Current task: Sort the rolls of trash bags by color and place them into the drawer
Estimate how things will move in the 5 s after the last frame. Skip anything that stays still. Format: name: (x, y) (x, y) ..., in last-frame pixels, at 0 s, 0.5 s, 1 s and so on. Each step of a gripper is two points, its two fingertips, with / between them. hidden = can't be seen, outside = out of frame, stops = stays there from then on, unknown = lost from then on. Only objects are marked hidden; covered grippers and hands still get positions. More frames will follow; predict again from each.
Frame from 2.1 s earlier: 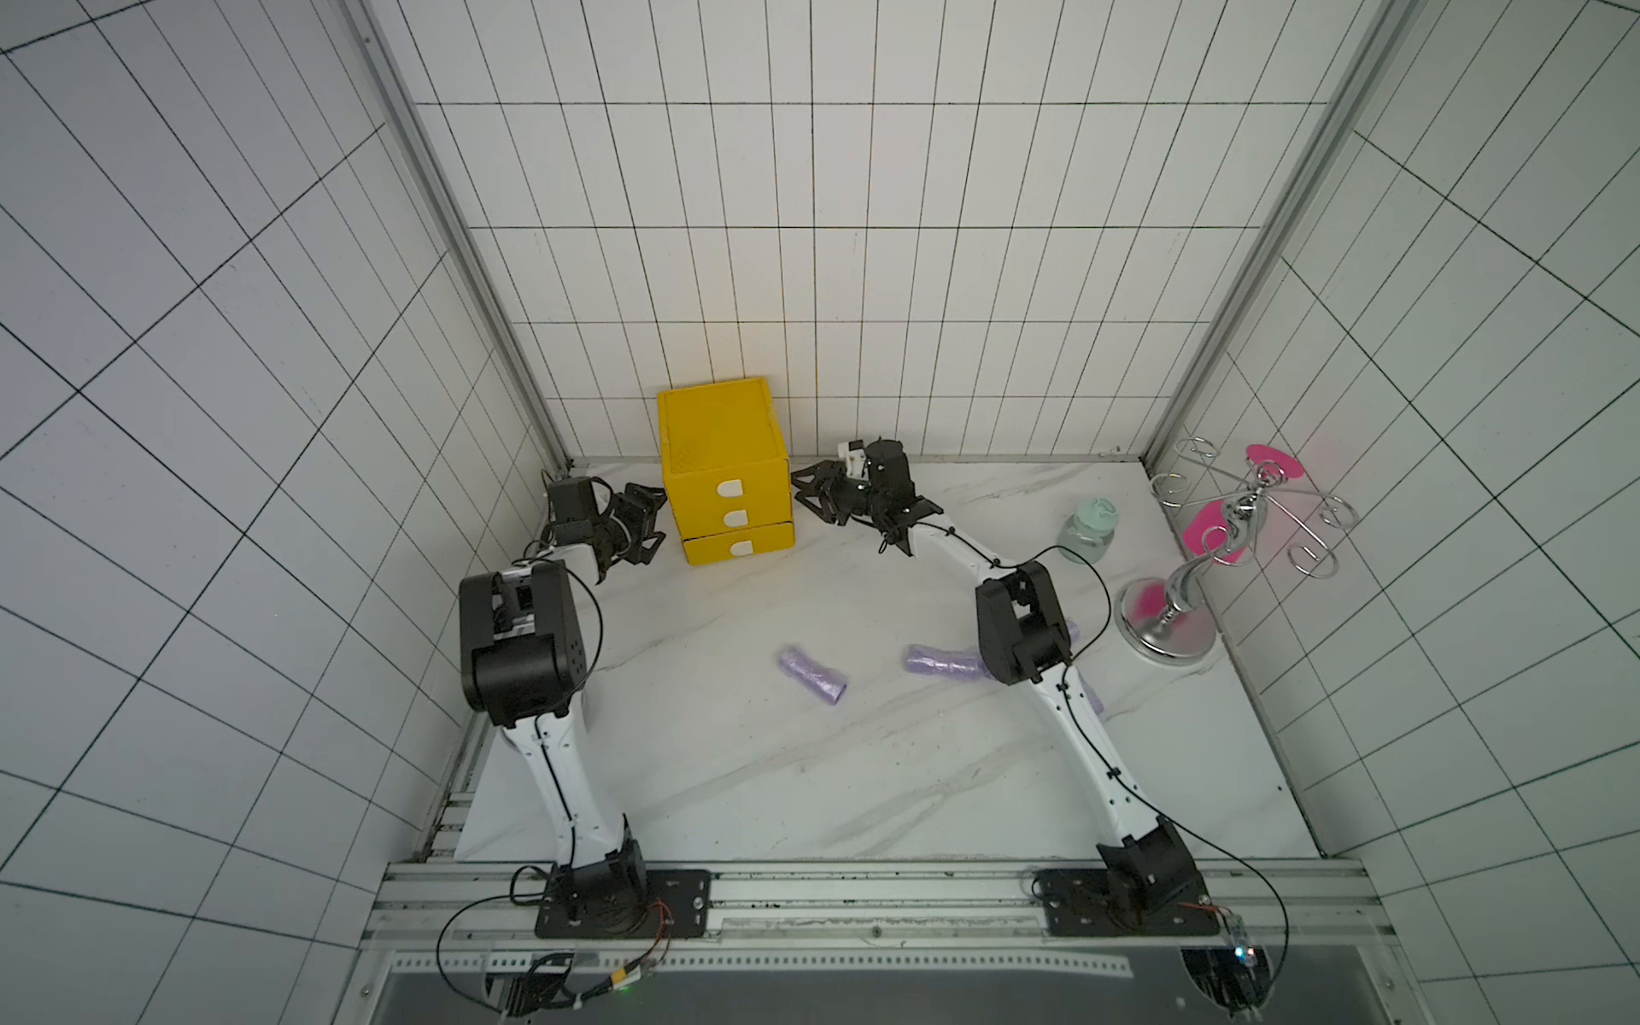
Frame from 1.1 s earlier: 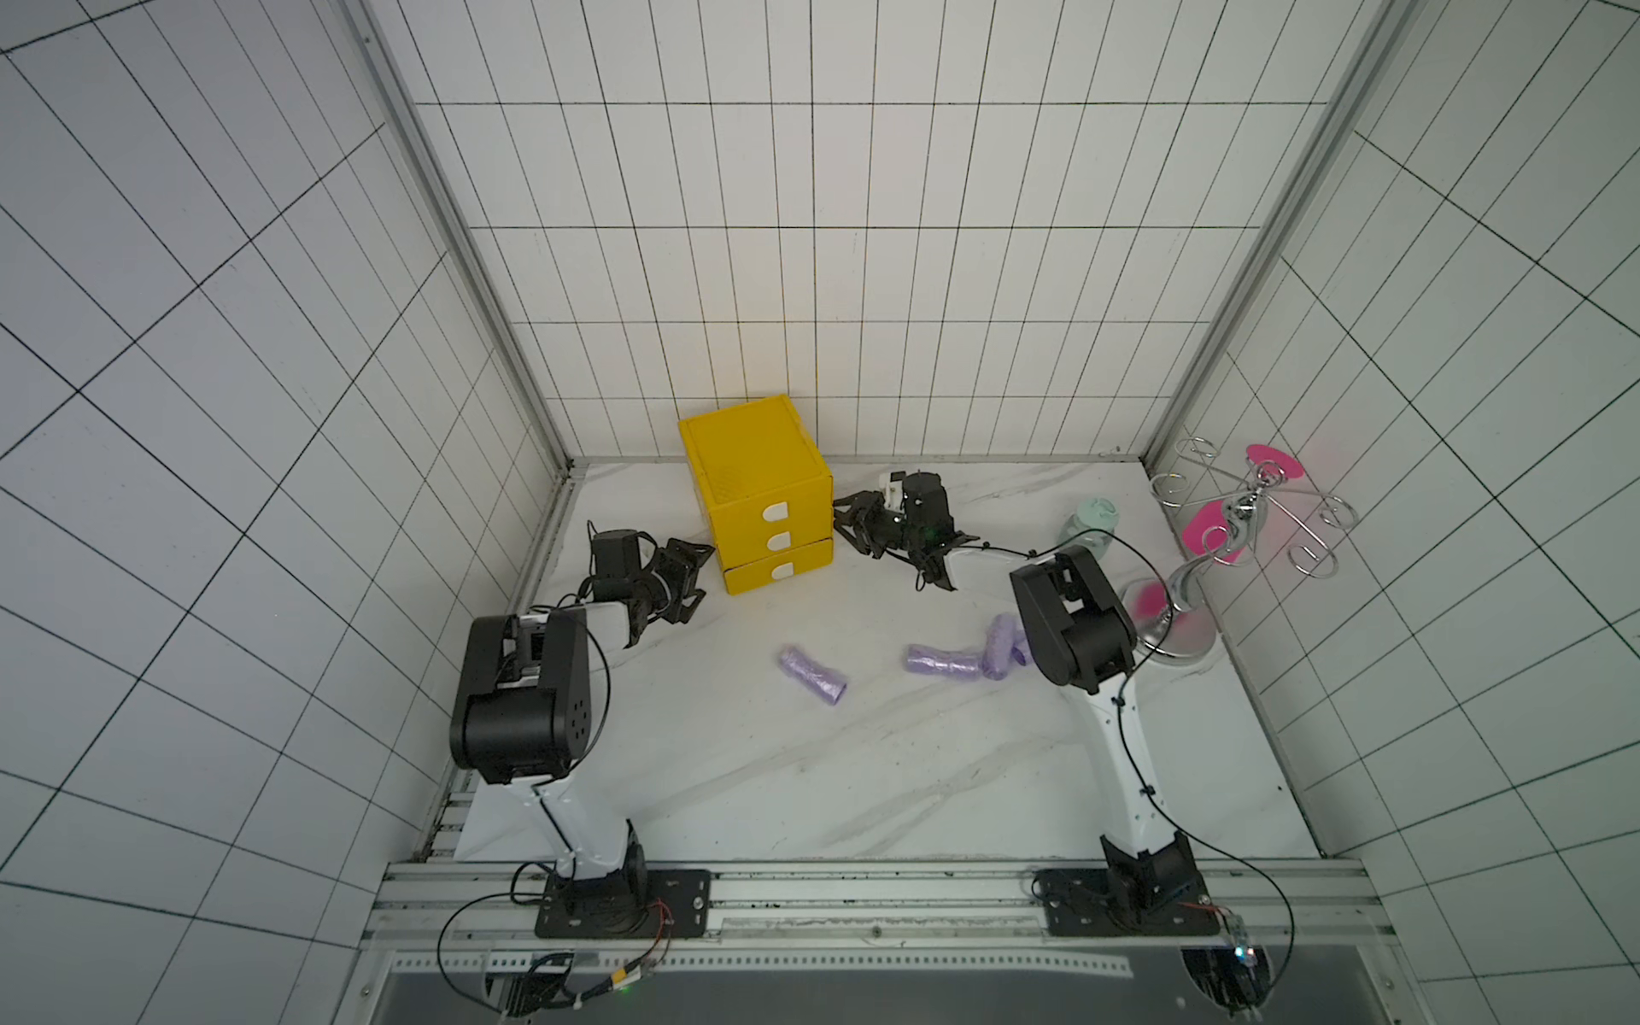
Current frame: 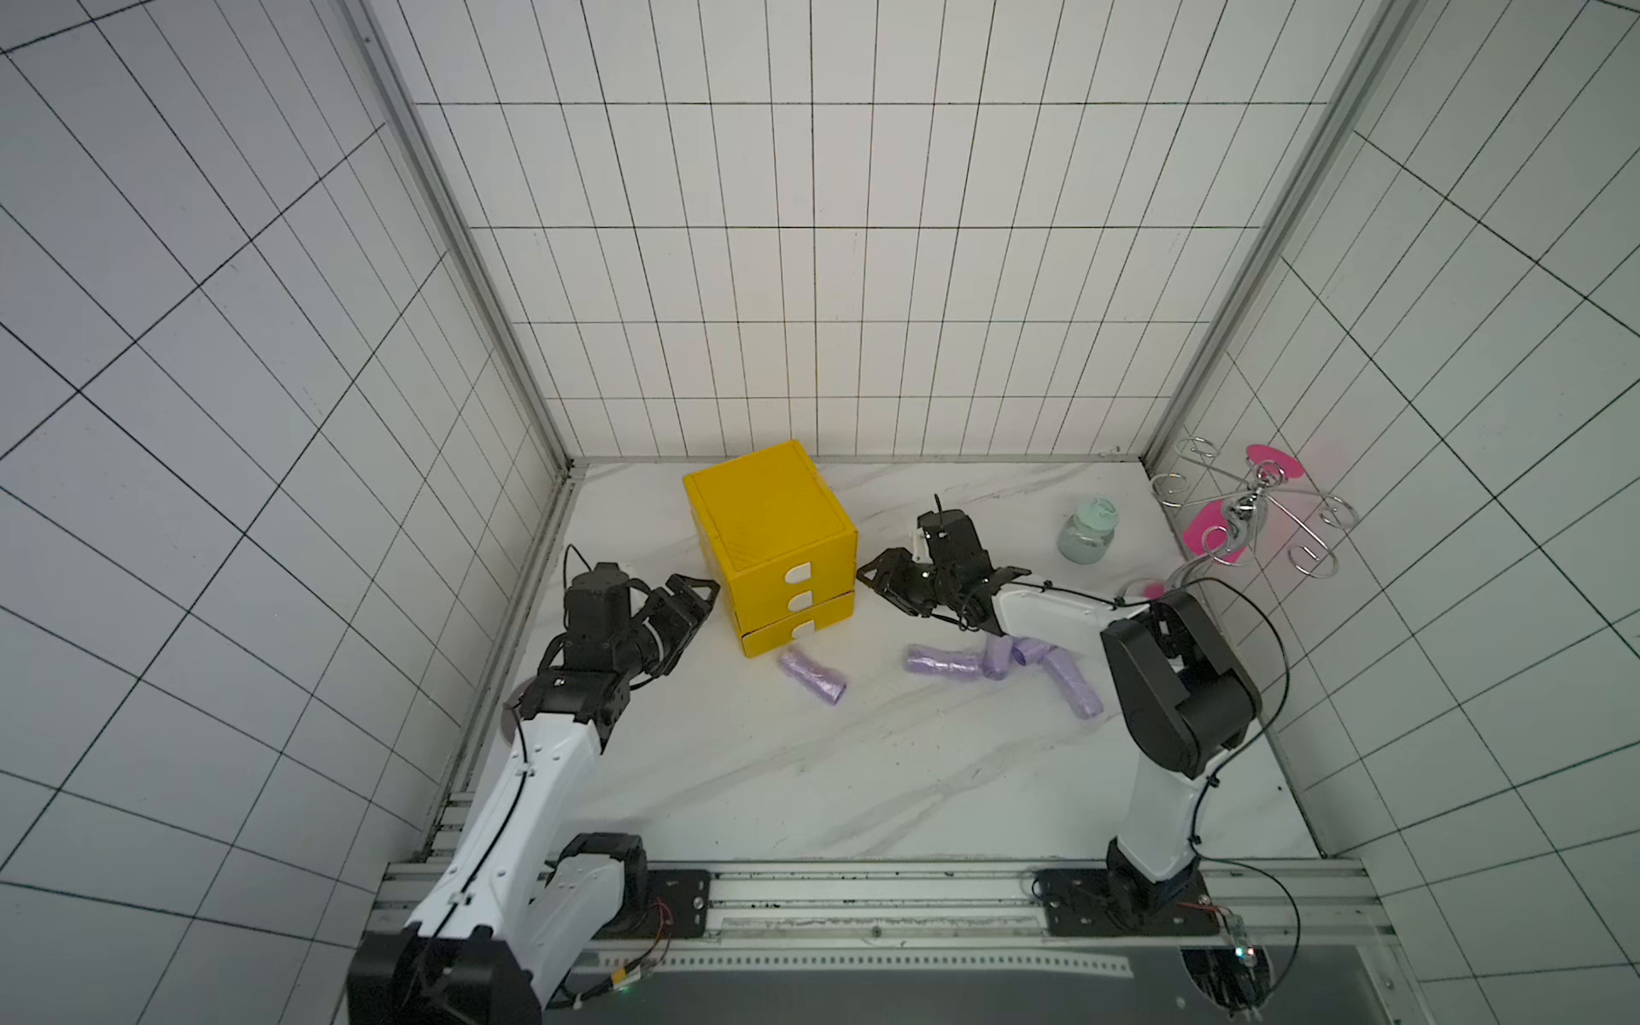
yellow bottom drawer: (779, 597) (779, 597) (775, 595) (766, 588) (764, 587) (764, 587) (780, 598) (801, 612) (823, 628) stops
purple trash bag roll: (812, 674) (812, 674) (812, 674) (812, 674) (812, 674) (812, 674) (820, 682) (829, 693) (851, 717) (861, 728) (861, 728)
robot's left gripper: (690, 626)/(716, 586) (672, 578)/(715, 547) (676, 563)/(720, 535) (681, 554)/(725, 528) (687, 548)/(729, 523) (688, 548)/(730, 524) (691, 548)/(732, 524) (690, 548)/(731, 524) (690, 549)/(731, 524) (689, 550)/(729, 525) (674, 578)/(715, 550)
robot's right gripper: (857, 574)/(875, 588) (853, 628)/(870, 637) (833, 612)/(846, 620) (834, 570)/(847, 579) (809, 596)/(824, 608) (800, 593)/(816, 607) (800, 601)/(810, 612) (825, 623)/(830, 628) (859, 654)/(864, 660) (869, 663)/(888, 675) (862, 693)/(892, 688)

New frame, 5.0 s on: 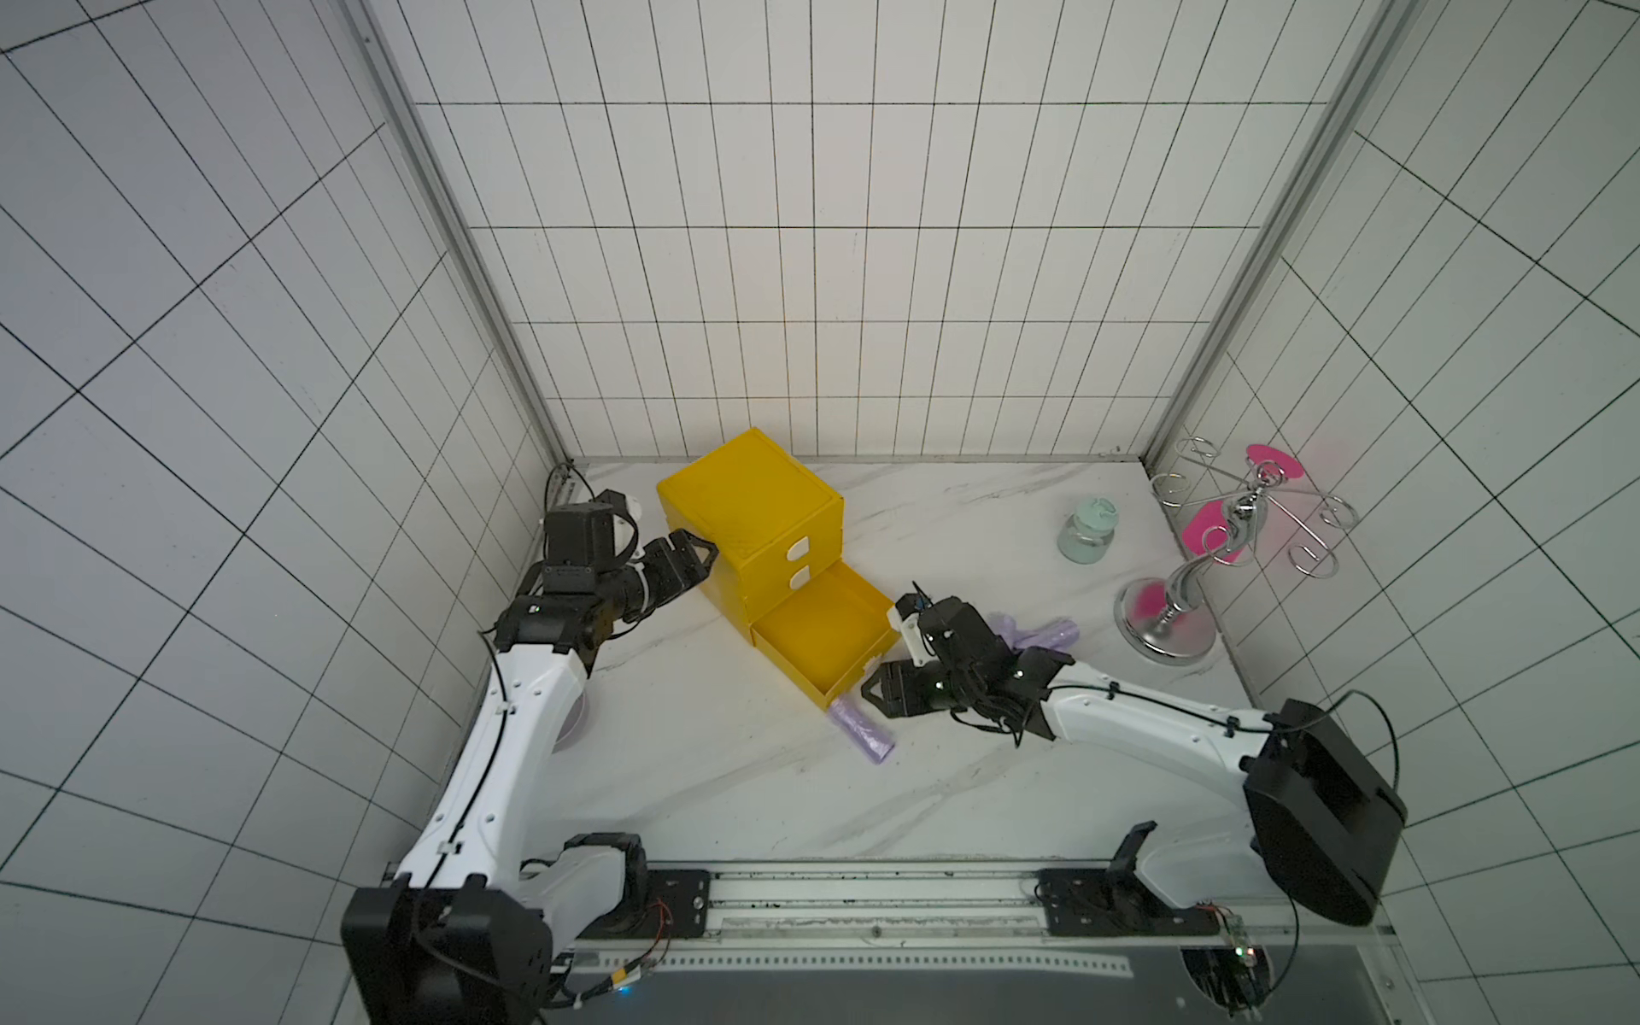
purple trash bag roll: (861, 728) (861, 728) (863, 717) (871, 664) (818, 659) stops
purple trash bag roll: (999, 646) (999, 646) (999, 646) (999, 646) (999, 646) (999, 646) (999, 646) (999, 646) (999, 647) (980, 639) (882, 631)
robot's left gripper: (674, 578)/(715, 550) (681, 671)/(720, 640) (683, 673)/(722, 640) (693, 660)/(728, 627) (692, 655)/(727, 622) (694, 652)/(728, 619) (697, 640)/(735, 610) (759, 634)/(806, 619) (773, 636)/(820, 623) (770, 634)/(818, 620) (707, 607)/(750, 581)
robot's right gripper: (862, 693)/(892, 688) (853, 744)/(884, 728) (860, 740)/(869, 734) (872, 681)/(881, 675) (810, 664)/(817, 659) (799, 669)/(819, 657) (851, 613)/(882, 604) (971, 622)/(1005, 628) (982, 643)/(1012, 650) (983, 628)/(997, 631) (861, 617)/(875, 613)

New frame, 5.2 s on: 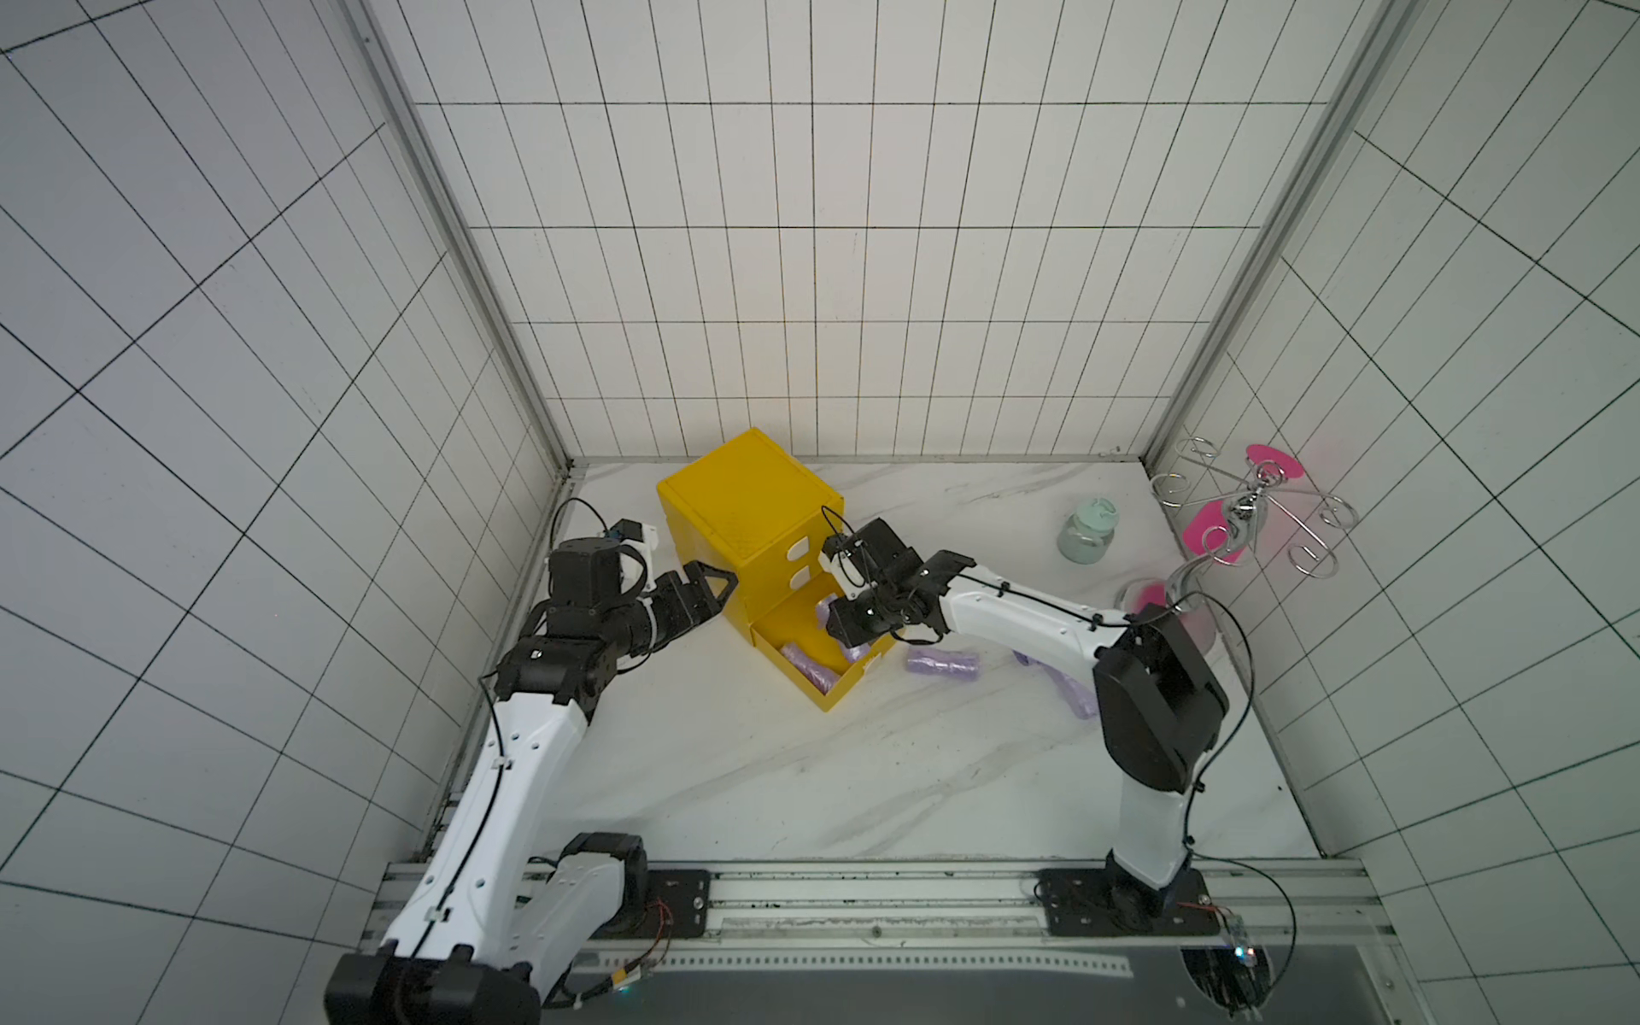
purple trash bag roll: (943, 661) (943, 661) (943, 661) (943, 661) (942, 662) (937, 670) (936, 674) (940, 659) (905, 626) (853, 621) (842, 624)
robot's left gripper: (695, 606)/(736, 579) (699, 621)/(739, 594) (699, 621)/(739, 595) (737, 620)/(785, 605) (759, 629)/(807, 614) (761, 629)/(808, 613) (761, 629)/(809, 613) (734, 619)/(780, 598) (691, 573)/(735, 541) (696, 556)/(736, 522) (697, 553)/(737, 520)
robot's right gripper: (830, 630)/(842, 625) (810, 654)/(829, 644) (802, 643)/(826, 631) (899, 596)/(936, 592) (926, 644)/(969, 643) (912, 664)/(953, 663) (918, 688)/(949, 682) (935, 676)/(946, 674) (884, 607)/(895, 603) (840, 626)/(850, 623) (834, 643)/(843, 639)

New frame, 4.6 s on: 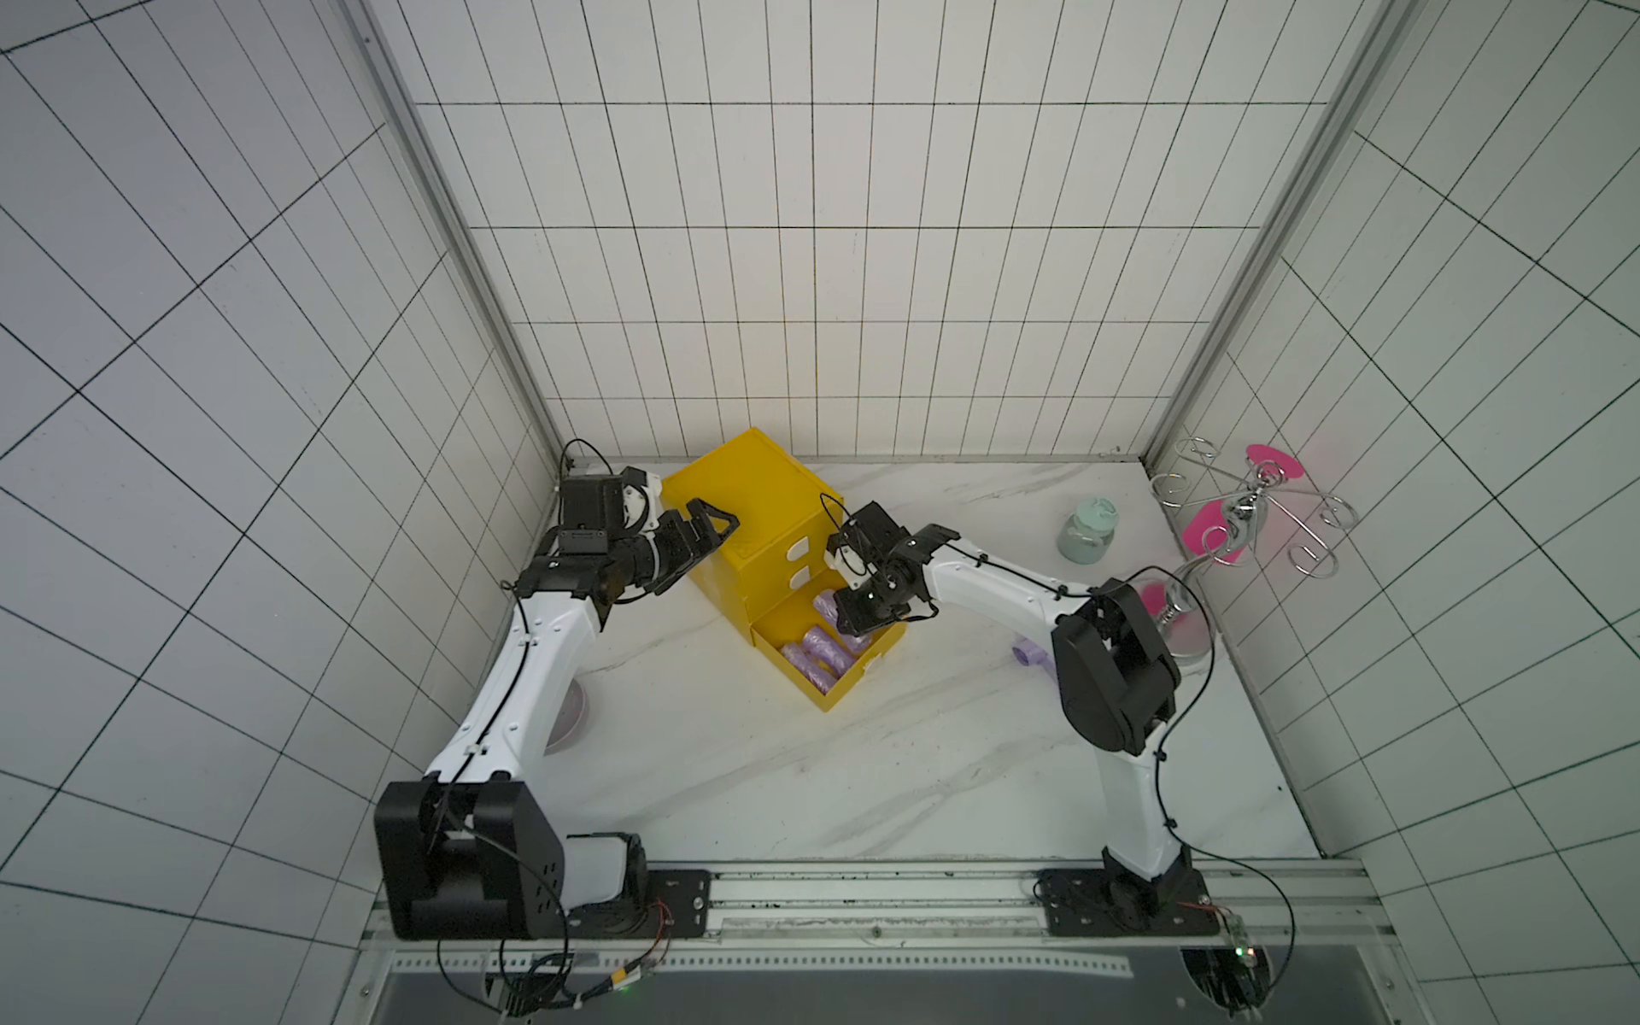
purple trash bag roll: (1045, 638) (1045, 638) (1045, 638) (1045, 638) (1045, 638) (1031, 628) (1016, 619) (970, 612) (905, 608) (862, 608) (865, 612)
robot's left gripper: (697, 555)/(736, 522) (697, 553)/(737, 519) (701, 552)/(741, 520) (768, 566)/(820, 551) (783, 573)/(836, 560) (781, 575)/(833, 562) (767, 576)/(817, 560) (738, 570)/(786, 549) (689, 572)/(730, 542) stops
robot's right gripper: (840, 630)/(849, 626) (831, 643)/(845, 638) (827, 606)/(856, 595) (930, 586)/(970, 583) (1015, 629)/(1064, 640) (1022, 637)/(1074, 652) (1015, 623)/(1039, 630) (974, 605)/(985, 606) (886, 579)/(896, 575) (849, 615)/(857, 609) (845, 600)/(870, 587)

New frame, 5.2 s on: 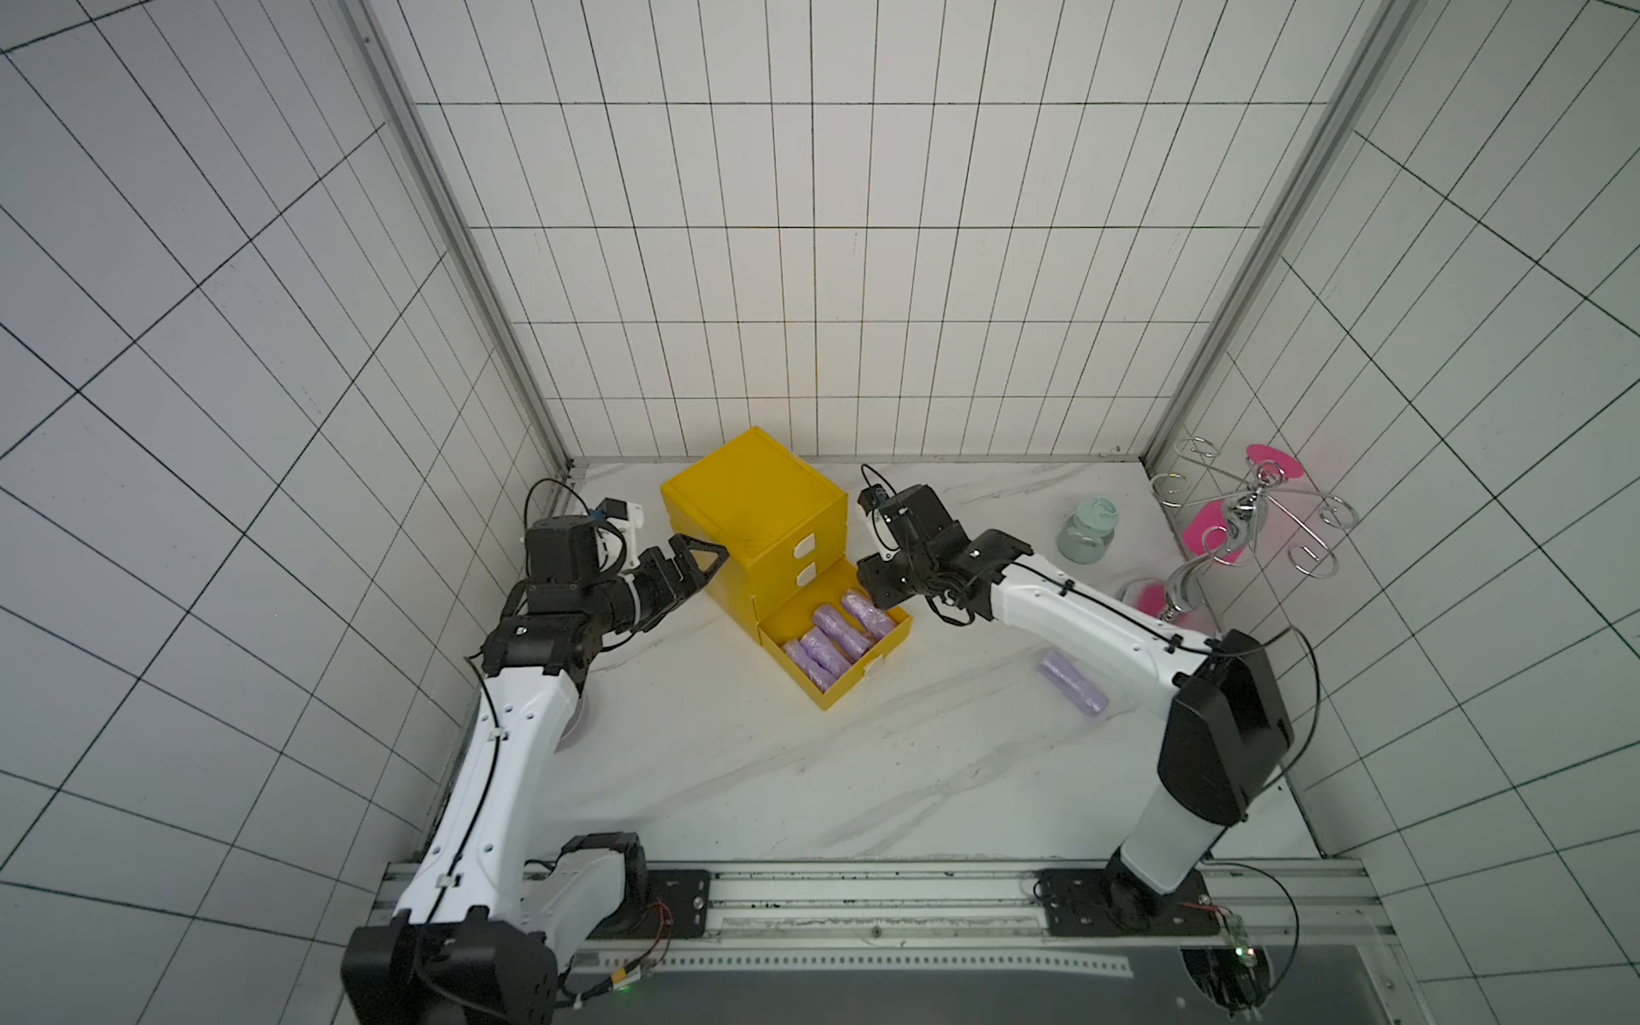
purple trash bag roll: (1074, 684) (1074, 684) (1074, 686) (1061, 685) (1030, 676) (949, 632) (871, 606) (850, 614) stops
robot's left gripper: (687, 585)/(725, 552) (742, 592)/(787, 571) (773, 610)/(816, 590) (778, 608)/(820, 588) (779, 608)/(820, 588) (719, 589)/(760, 562) (685, 585)/(723, 553) (685, 588)/(723, 555) (686, 590)/(724, 557) (683, 579)/(721, 546) (666, 533)/(707, 502)
robot's right gripper: (862, 577)/(890, 563) (976, 631)/(1018, 628) (1036, 659)/(1084, 669) (1023, 677)/(1079, 694) (1036, 684)/(1048, 687) (952, 635)/(962, 633) (864, 605)/(872, 602) (847, 615)/(855, 611) (851, 624)/(865, 616) (835, 593)/(867, 579) (887, 616)/(894, 614)

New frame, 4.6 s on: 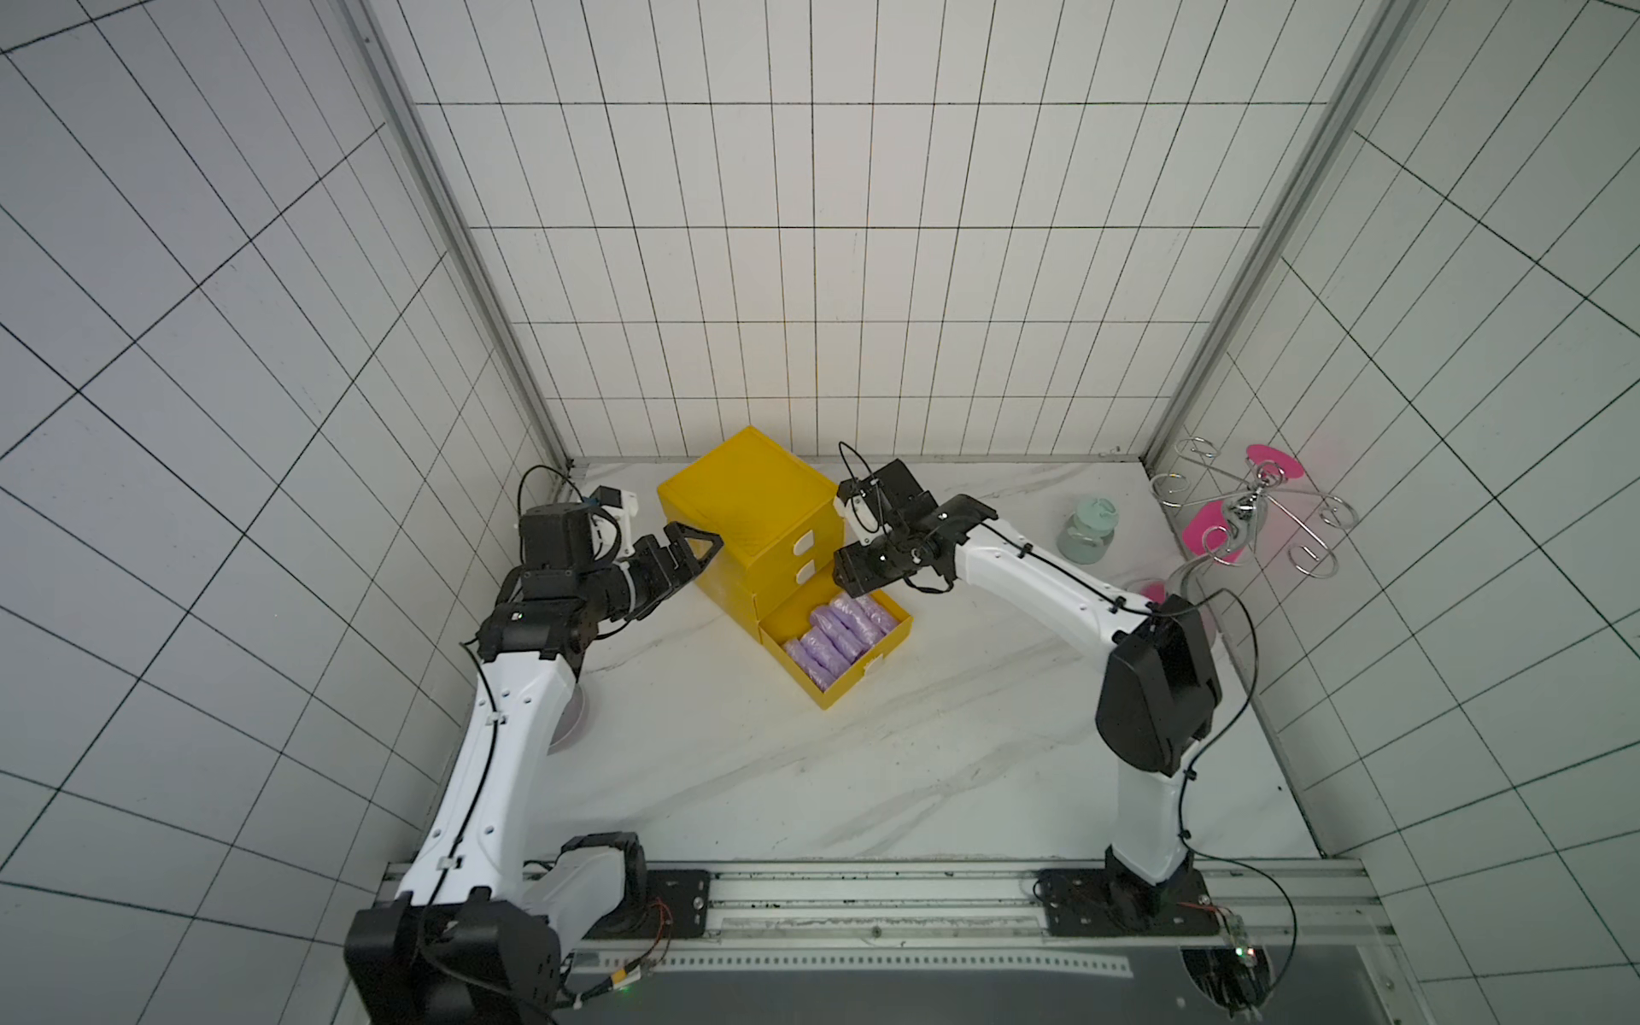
yellow bottom drawer: (833, 633) (833, 633) (833, 633) (833, 633) (817, 618) (791, 599) (766, 582) stops
purple trash bag roll: (810, 666) (810, 666) (810, 666) (810, 666) (794, 643) (771, 625) hidden hidden hidden hidden hidden
purple trash bag roll: (825, 653) (825, 653) (825, 653) (825, 653) (810, 630) (787, 612) hidden hidden hidden hidden hidden
purple trash bag roll: (838, 633) (838, 633) (838, 633) (838, 633) (823, 612) (799, 597) hidden hidden hidden hidden hidden
purple trash bag roll: (869, 612) (869, 612) (869, 612) (869, 612) (851, 592) (828, 574) hidden hidden hidden hidden hidden
purple trash bag roll: (853, 620) (853, 620) (853, 620) (853, 620) (835, 600) (815, 584) hidden hidden hidden hidden hidden
robot's left gripper: (680, 573)/(719, 541) (672, 524)/(713, 493) (718, 482)/(757, 456) (718, 482)/(758, 457) (717, 482)/(757, 458) (718, 482)/(757, 458) (718, 482)/(757, 458) (689, 497)/(732, 471) (667, 570)/(730, 561) (605, 608)/(668, 586) (602, 606)/(662, 589)
robot's right gripper: (836, 580)/(868, 566) (896, 644)/(903, 642) (884, 659)/(891, 659) (887, 657)/(893, 658) (868, 627)/(876, 629) (833, 612)/(840, 615) (813, 590)/(820, 596) (846, 586)/(871, 592) (957, 612)/(1018, 605) (1060, 599)/(1128, 609) (1056, 601)/(1118, 608)

